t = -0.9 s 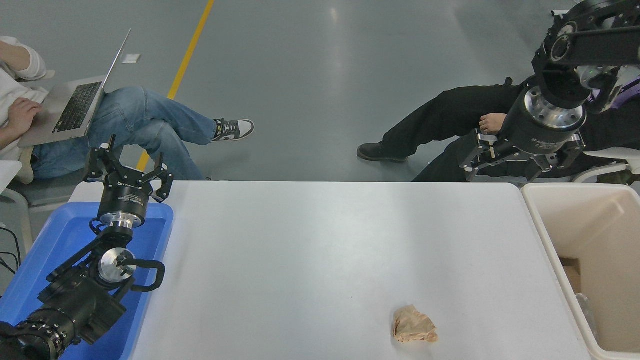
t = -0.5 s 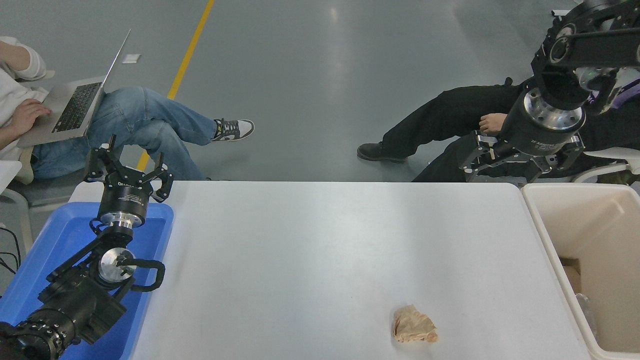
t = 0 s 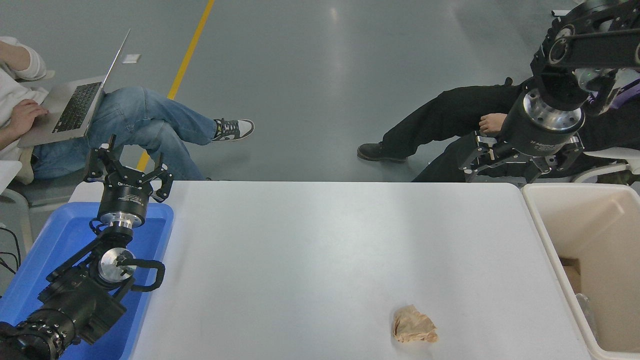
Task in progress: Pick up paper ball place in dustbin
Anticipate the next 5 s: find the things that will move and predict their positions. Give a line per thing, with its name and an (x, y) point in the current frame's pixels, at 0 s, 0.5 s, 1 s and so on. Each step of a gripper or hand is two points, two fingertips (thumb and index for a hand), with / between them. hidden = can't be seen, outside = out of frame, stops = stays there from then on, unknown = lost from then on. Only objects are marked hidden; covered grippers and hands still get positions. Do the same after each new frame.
crumpled brown paper ball: (414, 326) (414, 326) (414, 326) (414, 326) (414, 326) (414, 326) (414, 326) (414, 328) (415, 332) (422, 333) (443, 311)
robot's right gripper: (473, 177)/(528, 178) (465, 174)/(520, 175) (449, 172)/(503, 178) (440, 231)/(491, 239) (426, 294)/(475, 301) (406, 299)/(448, 308) (400, 308)/(441, 318) (392, 315)/(431, 325) (408, 326)/(415, 327) (420, 327)/(420, 327) (453, 294)/(453, 294)

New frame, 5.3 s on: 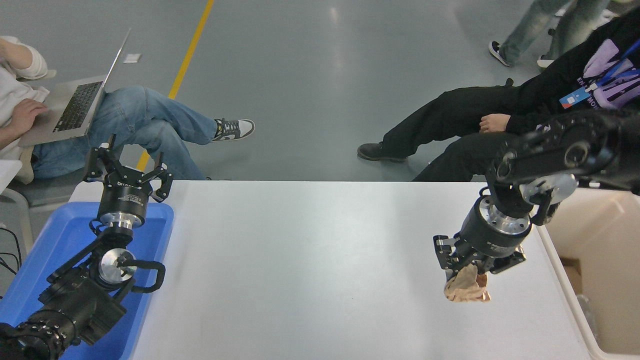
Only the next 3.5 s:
crumpled brown paper ball: (466, 285) (466, 223) (526, 206) (602, 190) (619, 217) (630, 249) hidden hidden
right hand: (484, 117)/(480, 124) (483, 117)/(479, 123) (484, 117)/(480, 123) (486, 116)/(481, 122) (490, 134)/(485, 140) (498, 156)/(492, 163) (503, 154)/(497, 161) (508, 154)/(504, 161)
robot's right gripper: (461, 277)/(461, 277) (457, 216)/(457, 216) (481, 194)/(481, 194) (598, 179)/(598, 179) (637, 222)/(637, 222) outside (627, 239)/outside (627, 226)/outside

